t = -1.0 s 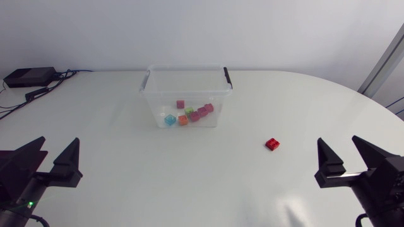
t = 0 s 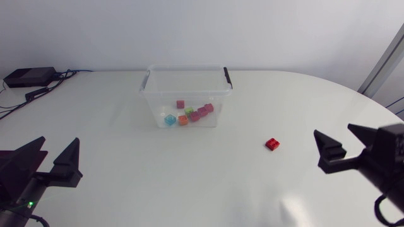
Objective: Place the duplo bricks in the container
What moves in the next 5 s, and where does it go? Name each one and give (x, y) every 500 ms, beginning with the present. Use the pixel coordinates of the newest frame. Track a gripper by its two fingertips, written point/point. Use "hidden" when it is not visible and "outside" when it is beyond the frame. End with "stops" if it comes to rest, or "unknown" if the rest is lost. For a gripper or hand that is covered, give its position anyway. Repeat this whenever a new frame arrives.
red duplo brick: (272, 144) (272, 144) (272, 144) hidden hidden (270, 144) (247, 78) (228, 98) (209, 118) stops
right gripper: (315, 131)/(348, 124) (291, 142)/(309, 132) (274, 148)/(282, 137) (267, 146)/(273, 136) (260, 144)/(264, 136) (265, 145)/(270, 138) (243, 78)/(249, 70) (251, 51)/(253, 39) (258, 25)/(257, 8) (279, 63)/(289, 51) (299, 101)/(321, 94)

